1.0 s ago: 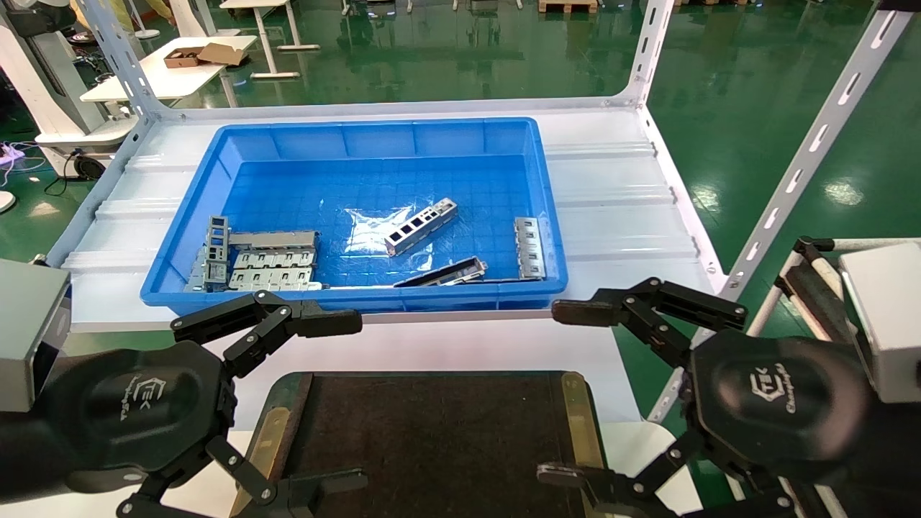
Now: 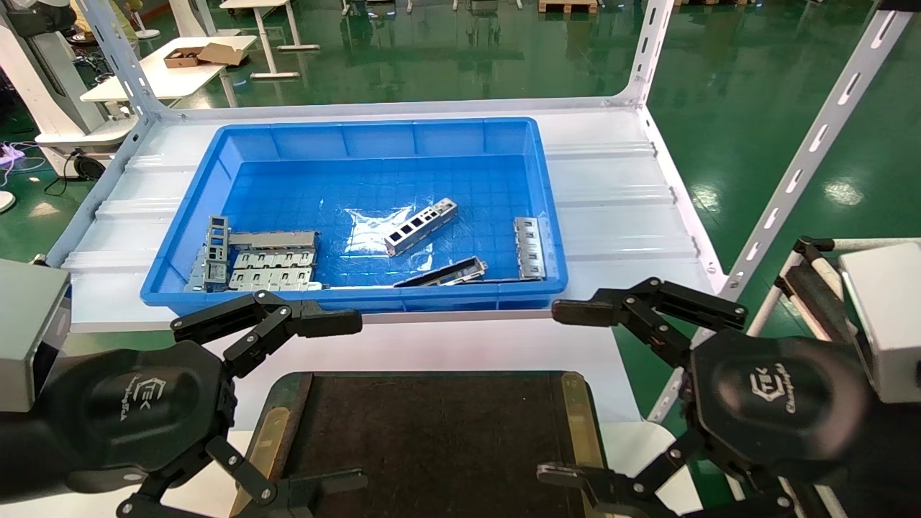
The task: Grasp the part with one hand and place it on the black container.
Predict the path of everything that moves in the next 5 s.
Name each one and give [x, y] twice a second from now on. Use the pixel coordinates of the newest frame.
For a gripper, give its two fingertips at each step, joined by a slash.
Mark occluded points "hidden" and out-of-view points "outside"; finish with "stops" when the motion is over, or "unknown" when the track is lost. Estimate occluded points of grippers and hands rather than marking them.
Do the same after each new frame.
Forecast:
perforated silver metal bracket: [422, 227] [422, 227] [422, 227] [422, 227] [422, 227] [422, 227] [422, 227] [422, 227] [429, 207] [450, 180] [486, 367]
robot's left gripper: [308, 461]/[315, 328] [314, 430]/[315, 309] [360, 302]/[336, 227] [404, 206]/[367, 166] [431, 202]/[391, 172] [434, 212]/[395, 185] [428, 220]/[394, 199] [421, 227]/[403, 216] [424, 202]/[416, 197] [435, 176]/[427, 170] [449, 323]/[444, 312]
robot's right gripper: [559, 452]/[566, 327] [559, 452]/[566, 327] [559, 452]/[566, 327] [559, 452]/[566, 327] [559, 452]/[566, 327] [558, 450]/[565, 328] [548, 433]/[555, 338] [539, 404]/[543, 359] [537, 386]/[538, 375] stops

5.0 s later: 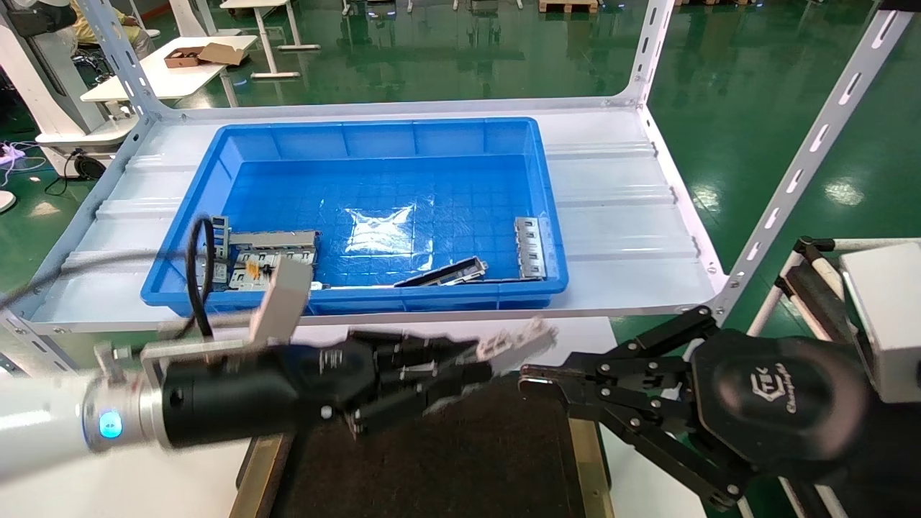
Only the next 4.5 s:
perforated silver metal bracket: [486, 367] [455, 430] [434, 430] [433, 434] [426, 443] stops
robot's left gripper: [449, 323]/[444, 312] [435, 423]/[428, 416] [427, 430]/[418, 427] [428, 440]/[419, 439] [420, 448]/[411, 448] [418, 448]/[408, 449] [423, 445]/[408, 445] [420, 464]/[390, 456] [398, 485]/[360, 460] [374, 479]/[339, 441]
robot's right gripper: [537, 384]/[538, 377] [537, 384]/[538, 377] [537, 384]/[538, 377] [537, 384]/[538, 377] [537, 384]/[538, 377] [537, 384]/[538, 377] [537, 390]/[539, 371] [541, 414]/[546, 351] [552, 441]/[559, 333] [559, 451]/[565, 327]

